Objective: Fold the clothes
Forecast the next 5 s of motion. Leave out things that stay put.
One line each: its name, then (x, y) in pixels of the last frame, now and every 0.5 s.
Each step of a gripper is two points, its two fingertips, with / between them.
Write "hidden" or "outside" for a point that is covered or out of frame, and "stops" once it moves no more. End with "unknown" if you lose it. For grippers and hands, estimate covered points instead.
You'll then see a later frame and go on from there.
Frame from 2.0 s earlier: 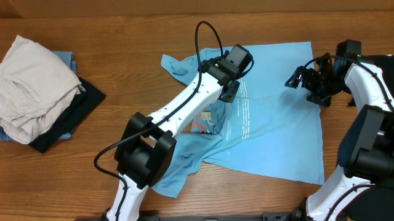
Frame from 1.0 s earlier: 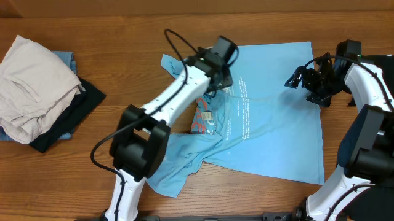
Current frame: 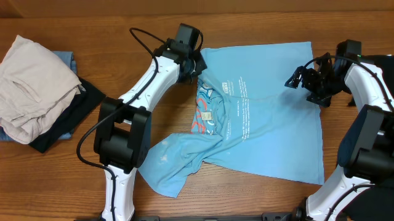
light blue T-shirt: (253, 117) (255, 117) (255, 117) (255, 117) (255, 117) (255, 117) (254, 117) (250, 117) (247, 117) (238, 116) (235, 115)
robot's left gripper: (196, 70)/(196, 70) (222, 55)/(228, 53) (216, 82)/(228, 82) (215, 87)/(226, 88) (215, 86)/(227, 88) (214, 88)/(226, 91) (219, 89)/(221, 90) (219, 84)/(219, 85) (179, 67)/(179, 67) (149, 59)/(152, 60) (127, 58)/(140, 60)

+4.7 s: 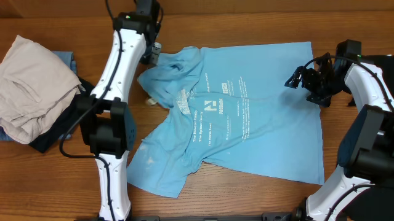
light blue T-shirt: (235, 115) (235, 115) (235, 115) (235, 115) (235, 115) (234, 115) (225, 113) stops
robot's left gripper: (139, 58)/(143, 59) (133, 68)/(138, 67) (145, 76)/(147, 76) (137, 69)/(139, 69) (139, 60)/(139, 60) (148, 81)/(148, 81) (129, 66)/(132, 66) (120, 66)/(127, 65) (130, 107)/(134, 106) (124, 130)/(132, 125) (130, 132)/(130, 132)

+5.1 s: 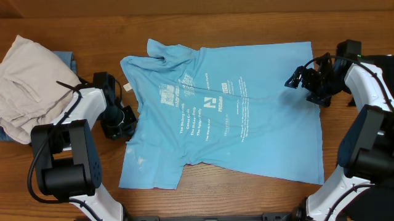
robot's left gripper: (132, 134)/(132, 134) (144, 124)/(147, 123) (125, 106)/(129, 104) (136, 104)/(136, 104) (139, 104)/(139, 104) (141, 109)/(142, 109) (115, 116)/(115, 116) (100, 76)/(117, 69) (127, 56)/(147, 49) (152, 72)/(152, 72) (150, 99)/(150, 99)

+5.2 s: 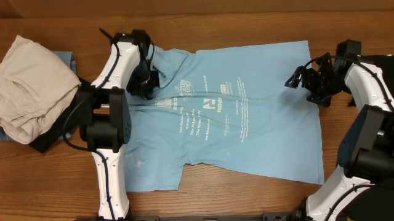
robot's left gripper: (149, 97)/(150, 97) (149, 51)/(149, 51) (155, 60)/(155, 60) (148, 33)/(148, 33) (149, 31)/(149, 31) (168, 60)/(168, 60) (164, 34)/(166, 34) (144, 24)/(152, 23) (128, 62)/(128, 62) (112, 41)/(123, 37) (94, 27)/(110, 21)
robot's right gripper: (286, 85)/(307, 98) (286, 85)/(307, 98) (286, 85)/(307, 98) (286, 85)/(307, 98) (286, 85)/(307, 98) (286, 85)/(307, 98) (286, 85)/(307, 98) (286, 85)/(307, 98) (286, 85)/(307, 98) (286, 85)/(307, 98) (279, 84)/(297, 98)

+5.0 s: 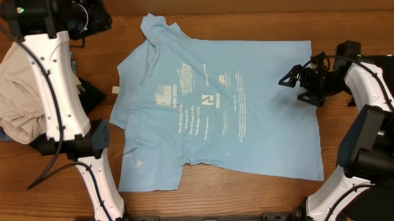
light blue T-shirt: (218, 107) (218, 107) (218, 107) (218, 107) (218, 107) (218, 107) (218, 107) (218, 107) (218, 107) (218, 104) (217, 91)
robot's left gripper: (94, 27)/(110, 21) (98, 97)/(118, 89) (123, 135)/(137, 128) (140, 133)/(157, 128) (138, 133)/(156, 128) (122, 134)/(146, 124) (120, 168)/(144, 157) (120, 171)/(143, 159) (132, 165)/(132, 165) (130, 170)/(130, 170) (128, 124)/(128, 124)
robot's right gripper: (279, 84)/(297, 98) (318, 110)/(348, 134) (304, 147)/(322, 172) (308, 156)/(317, 179) (303, 165)/(309, 181) (305, 166)/(306, 169) (306, 167)/(306, 167) (306, 167)/(306, 167) (306, 167)/(306, 167) (313, 164)/(313, 164) (324, 126)/(324, 126)

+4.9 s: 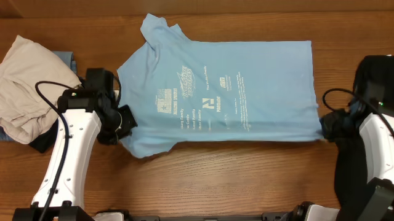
light blue T-shirt: (217, 93) (215, 83) (214, 83) (214, 83) (214, 83) (213, 84) (213, 86) (213, 91) (214, 101) stops
robot's left gripper: (128, 134)/(128, 134) (128, 106)/(128, 106) (130, 101)/(131, 101) (114, 92)/(138, 82) (112, 111)/(135, 99) (108, 130)/(129, 119) (110, 130)/(129, 121) (118, 140)/(118, 140) (106, 137)/(120, 131) (127, 61)/(138, 58) (140, 72)/(140, 72)
robot's right gripper: (325, 134)/(325, 134) (310, 100)/(310, 100) (304, 95)/(304, 95) (296, 76)/(317, 93) (306, 89)/(328, 109) (303, 103)/(322, 119) (308, 116)/(317, 124) (321, 134)/(321, 134) (321, 108)/(338, 123) (317, 70)/(341, 88) (317, 70)/(341, 88)

